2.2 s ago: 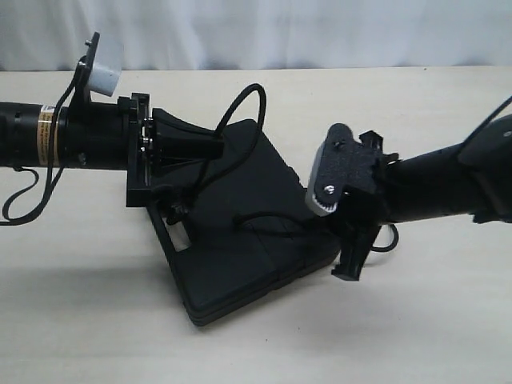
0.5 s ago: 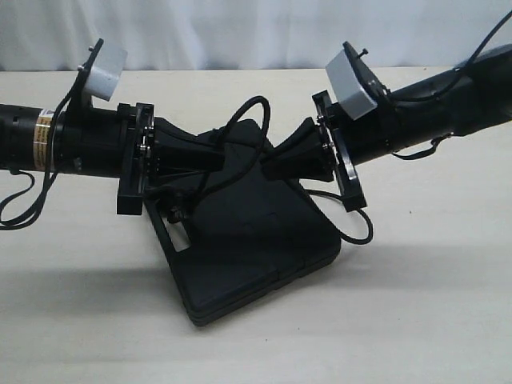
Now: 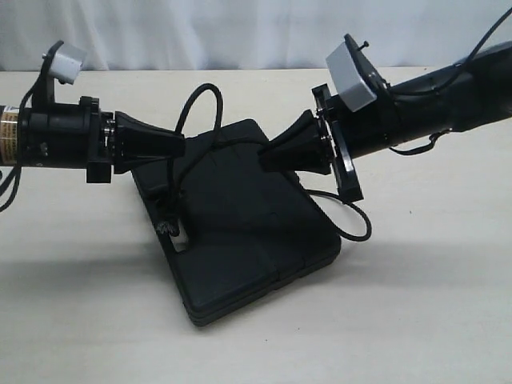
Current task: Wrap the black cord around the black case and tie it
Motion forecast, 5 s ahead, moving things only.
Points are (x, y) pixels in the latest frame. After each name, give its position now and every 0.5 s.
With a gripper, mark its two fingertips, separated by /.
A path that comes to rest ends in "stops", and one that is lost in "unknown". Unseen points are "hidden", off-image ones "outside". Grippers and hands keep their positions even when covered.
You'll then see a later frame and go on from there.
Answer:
black cord: (242, 173) (250, 173) (260, 170) (262, 165) (260, 165) (257, 168) (253, 169) (253, 163) (253, 159) (254, 158) (259, 170)
robot's left gripper: (186, 145)/(187, 146) (196, 128)/(197, 128) (227, 138)/(228, 138) (231, 125)/(231, 124) (229, 108)/(230, 107) (229, 119)/(230, 118) (213, 113)/(214, 112) (211, 108)/(211, 107) (224, 111)/(224, 111) (235, 118)/(236, 119) (229, 113)/(242, 124)
robot's right gripper: (257, 164)/(257, 161) (272, 160)/(272, 158) (283, 158)/(283, 155) (280, 141)/(280, 139) (274, 141)/(275, 140) (260, 143)/(261, 144) (258, 142)/(259, 143) (267, 150)/(268, 150) (259, 117)/(260, 117) (249, 112)/(251, 112) (258, 105)/(260, 104)

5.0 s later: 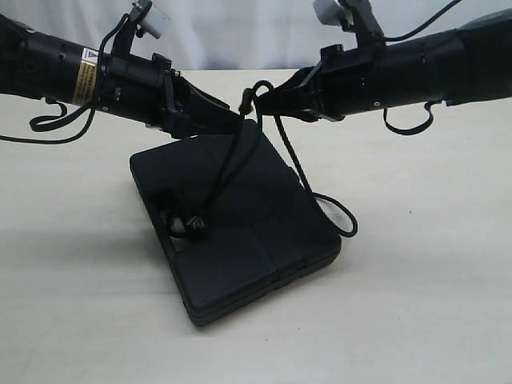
black cord: (259, 170) (262, 190) (268, 204) (277, 206) (278, 204) stops
robot's left gripper: (229, 113)/(242, 124) (221, 108)/(237, 121) (217, 115)/(234, 128) (221, 136)/(237, 147) (232, 141)/(246, 153) (237, 134)/(253, 150) (223, 136)/(240, 154) (231, 130)/(235, 163) (256, 156)/(254, 191) (261, 148)/(260, 168) (268, 155)/(264, 174)
robot's right gripper: (258, 105)/(260, 104) (268, 150)/(270, 150) (272, 171)/(275, 171) (295, 183)/(297, 182) (312, 195)/(313, 193) (314, 193)/(315, 190) (297, 181)/(297, 178) (289, 177)/(290, 174) (282, 180)/(283, 177) (282, 186)/(283, 183) (282, 187)/(283, 184)

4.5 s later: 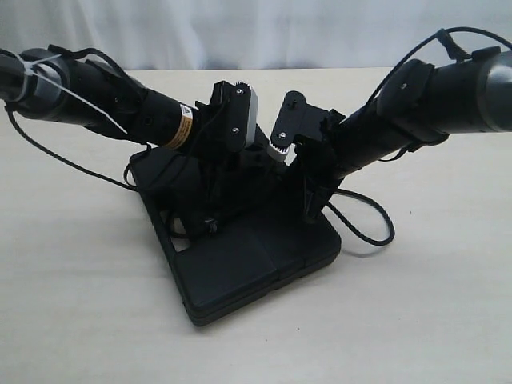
robot's left gripper: (261, 148)/(260, 168) (268, 155)/(264, 174) (260, 156)/(260, 157) (246, 102)/(246, 102) (270, 59)/(270, 59) (231, 5)/(231, 5) (197, 130)/(197, 130) (267, 142)/(266, 144) (267, 156)/(259, 173) (273, 157)/(264, 173) (255, 171)/(254, 172)
robot's right gripper: (282, 186)/(283, 183) (282, 187)/(283, 184) (282, 185)/(283, 176) (284, 181)/(304, 140) (297, 176)/(323, 141) (300, 199)/(324, 165) (299, 201)/(325, 168) (303, 203)/(327, 168) stops

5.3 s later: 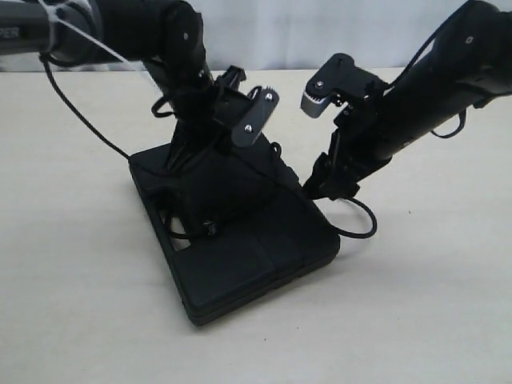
black plastic case: (234, 218) (234, 218) (234, 218) (234, 218) (234, 218) (234, 218) (226, 218) (174, 212) (170, 213) (170, 216) (170, 220)
black cord: (270, 200) (269, 196) (269, 193) (276, 189) (294, 181) (294, 181) (294, 180) (290, 171) (292, 192) (292, 195) (292, 197)
robot's left gripper: (230, 153)/(230, 154) (231, 86)/(231, 86) (243, 72)/(243, 72) (237, 44)/(240, 80) (112, 223)/(149, 221) (130, 207)/(163, 199) (153, 218)/(171, 214) (104, 190)/(118, 186) (104, 188)/(117, 185) (103, 193)/(117, 190) (103, 197)/(117, 194)
robot's right gripper: (305, 193)/(330, 158) (264, 130)/(291, 94) (260, 139)/(275, 122) (289, 108)/(291, 106) (368, 58)/(371, 57) (366, 61)/(369, 60) (368, 61)/(371, 61) outside outside (380, 157)/(392, 138) (300, 215)/(300, 189)

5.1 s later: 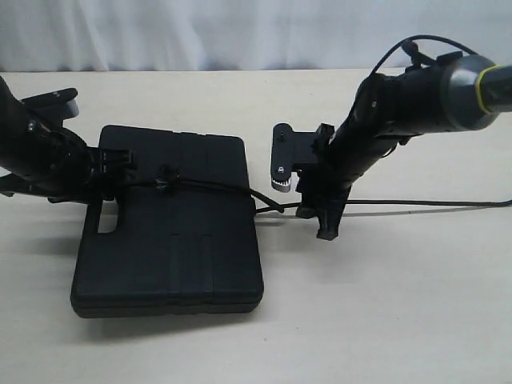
black plastic case: (170, 221) (170, 222) (188, 203) (191, 205) (196, 214) stops
black cord: (292, 198) (292, 194) (296, 176) (301, 181) (308, 190) stops
robot's left gripper: (103, 198)/(117, 195) (103, 198)/(117, 195) (110, 187)/(122, 184) (113, 183)/(125, 180) (126, 198)/(142, 193) (113, 167)/(142, 168) (53, 115)/(53, 116) outside outside outside outside
robot's right gripper: (298, 216)/(299, 191) (299, 197)/(300, 194) (355, 173)/(357, 171) (365, 186)/(367, 184) (370, 194)/(374, 191) (369, 171)/(410, 158) (418, 171)/(422, 170) outside outside outside outside

